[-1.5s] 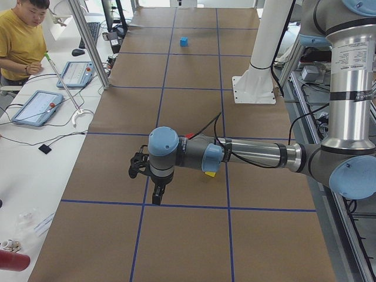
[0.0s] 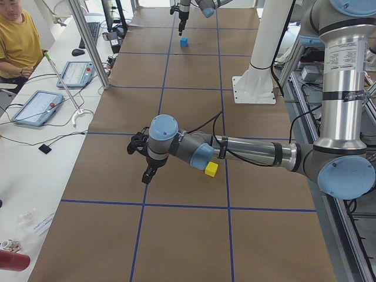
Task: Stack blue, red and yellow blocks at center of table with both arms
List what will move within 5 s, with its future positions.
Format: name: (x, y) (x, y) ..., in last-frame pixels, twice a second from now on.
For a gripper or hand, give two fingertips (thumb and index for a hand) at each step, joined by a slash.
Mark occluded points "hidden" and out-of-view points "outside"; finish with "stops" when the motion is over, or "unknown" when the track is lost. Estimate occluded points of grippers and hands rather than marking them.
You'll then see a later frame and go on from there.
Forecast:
blue block: (184, 42) (184, 42) (184, 42) (181, 46) (176, 55) (177, 68) (180, 82) (182, 86) stops
robot's left gripper: (148, 181)/(158, 164) (148, 181)/(158, 164) (148, 181)/(158, 164) (148, 181)/(158, 164) (148, 181)/(158, 164) (148, 181)/(158, 164) (148, 181)/(158, 164) (148, 181)/(159, 164) (147, 177)/(157, 160) (159, 151)/(163, 135) (180, 139)/(178, 126)
robot's right gripper: (180, 37)/(183, 32) (182, 42)/(184, 37) (182, 45)/(184, 39) (181, 46)/(182, 42) (174, 54)/(175, 51) (175, 71)/(176, 67) (179, 88)/(180, 83) (182, 90)/(183, 85) (167, 72)/(169, 65) (155, 44)/(156, 38) (159, 27)/(157, 21)

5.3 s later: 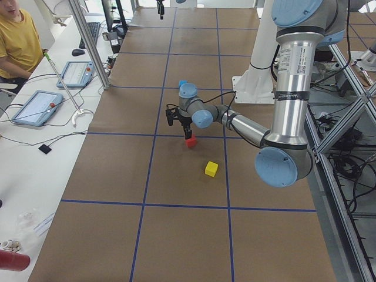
red block: (191, 140) (190, 135) (190, 130) (189, 124) (183, 98) (180, 86) (178, 78) (180, 78) (181, 79) stops
robot's left gripper: (187, 139)/(183, 127) (190, 143)/(186, 131) (192, 143)/(189, 135) (190, 129)/(189, 123) (182, 96)/(182, 90) (178, 83)/(178, 78) (179, 83)/(180, 77) (180, 83)/(181, 78) (183, 83)/(184, 78) stops
robot's right gripper: (162, 22)/(159, 17) (163, 20)/(160, 15) (163, 20)/(161, 15) (163, 20)/(161, 15) (166, 19)/(164, 13) (169, 15)/(167, 9) stops

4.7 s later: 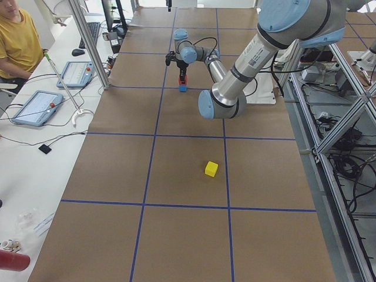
robot's left gripper: (184, 84)/(185, 79) (184, 84)/(185, 79) (184, 84)/(185, 79) (184, 83)/(185, 78) (184, 83)/(185, 78) (184, 83)/(185, 76) (184, 83)/(185, 73) (187, 98)/(191, 87) (190, 134)/(197, 123) (200, 165)/(208, 151) (205, 172)/(210, 157)

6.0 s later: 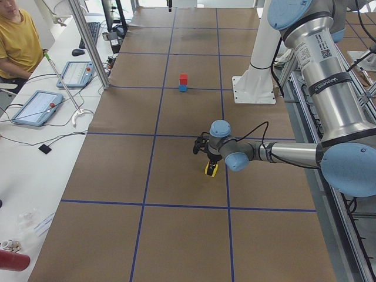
yellow block: (211, 169) (211, 168) (211, 167) (200, 144) (186, 117) (175, 92) (175, 84) (175, 76) (177, 71) (181, 72) (184, 73)
hand on the left: (32, 74)/(34, 77) (32, 74)/(34, 77) (32, 74)/(34, 77) (34, 69)/(36, 72) (36, 64)/(39, 67) (38, 59)/(41, 62) outside outside outside outside outside
robot's left gripper: (210, 174)/(215, 160) (208, 176)/(214, 162) (210, 174)/(213, 165) (208, 159)/(210, 151) (186, 122)/(189, 115) (172, 95)/(174, 89) (167, 79)/(168, 73) (173, 75)/(174, 70) (179, 76)/(180, 71) (185, 77)/(186, 73) (185, 79)/(186, 74)

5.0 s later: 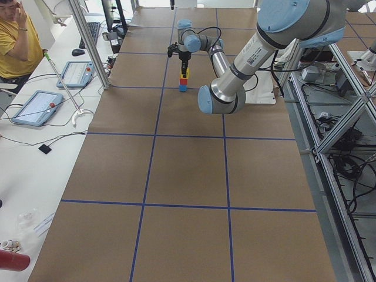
hand on the right: (16, 10)/(19, 2) (14, 8)/(17, 1) (15, 10)/(18, 3) (16, 12)/(20, 4) (19, 14)/(23, 7) (26, 18)/(30, 13) (34, 23)/(37, 20) (32, 23)/(38, 19) (31, 19)/(37, 15) (30, 13)/(37, 10) (29, 7)/(38, 5)
robot's left gripper: (185, 79)/(186, 74) (185, 79)/(186, 74) (185, 78)/(186, 74) (184, 78)/(186, 74) (184, 79)/(186, 71) (179, 75)/(182, 66) (161, 99)/(167, 88) (153, 152)/(162, 137) (165, 187)/(172, 168) (170, 190)/(176, 170) (171, 192)/(177, 172)
robot's right gripper: (172, 12)/(171, 7) (172, 12)/(171, 7) (172, 12)/(171, 7) (172, 12)/(171, 7) (172, 12)/(171, 7) (173, 12)/(171, 6) (177, 7)/(177, 2) (183, 6)/(183, 1) stops

